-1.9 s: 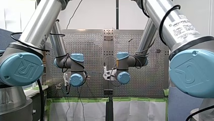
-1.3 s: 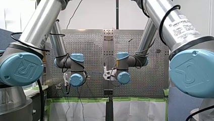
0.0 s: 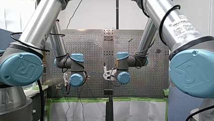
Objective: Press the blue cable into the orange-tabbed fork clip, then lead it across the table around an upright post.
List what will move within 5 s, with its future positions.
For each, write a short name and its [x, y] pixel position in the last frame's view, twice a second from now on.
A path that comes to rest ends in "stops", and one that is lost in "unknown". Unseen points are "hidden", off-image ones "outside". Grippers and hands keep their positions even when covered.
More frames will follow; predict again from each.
robot's left gripper: [84, 74] [84, 74] [84, 74] [84, 74] [84, 74] [84, 74] [84, 74] [84, 74] [84, 80] [84, 80] [82, 76]
robot's right gripper: [115, 71] [115, 71] [115, 71] [115, 71] [115, 71] [115, 71] [115, 75] [115, 79] [115, 79] [115, 80] [111, 82]

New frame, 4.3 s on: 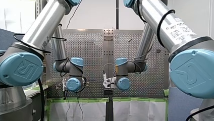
blue cable: [80, 92] [79, 92] [78, 93] [77, 94] [77, 96] [77, 96] [77, 96] [77, 95] [76, 95] stops
robot's left gripper: [84, 81] [83, 76] [79, 78] [78, 82] [77, 86] [77, 89] [78, 87] [75, 87] [75, 84] [75, 86] [75, 83]
robot's right gripper: [115, 79] [113, 82] [111, 81] [110, 82] [107, 87] [106, 87] [107, 87] stops

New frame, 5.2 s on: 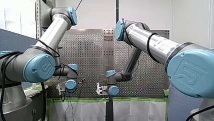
robot's right gripper: [106, 89] [105, 87] [106, 87] [106, 87] [107, 86] [107, 86] [107, 83] [111, 81] stops

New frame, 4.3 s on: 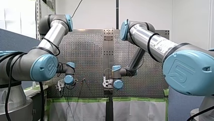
blue cable: [75, 92] [75, 93] [76, 93] [76, 94] [77, 94] [78, 94] stops
robot's left gripper: [74, 83] [73, 83] [74, 85] [75, 86] [77, 80] [78, 76] [76, 78] [76, 80] [77, 83] [80, 82] [81, 83]

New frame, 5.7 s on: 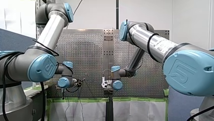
robot's left gripper: [81, 83] [79, 84] [80, 83] [83, 81] [86, 79] [87, 84] [91, 83] [90, 88] [91, 83] [92, 79] [92, 82]

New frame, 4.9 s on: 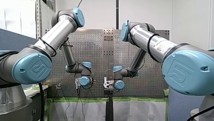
blue cable: [80, 94] [80, 94] [80, 94] [80, 94] [80, 94] [80, 92] [81, 90] [81, 86] [82, 83] [83, 81] [84, 80]
robot's left gripper: [92, 80] [93, 84] [92, 83] [92, 83] [92, 82] [93, 81] [95, 75] [95, 66] [95, 57] [97, 49] [97, 48]
robot's right gripper: [112, 83] [113, 83] [113, 83] [113, 84] [113, 84] [113, 83] [112, 75] [112, 66] [112, 56] [113, 50] [114, 41]

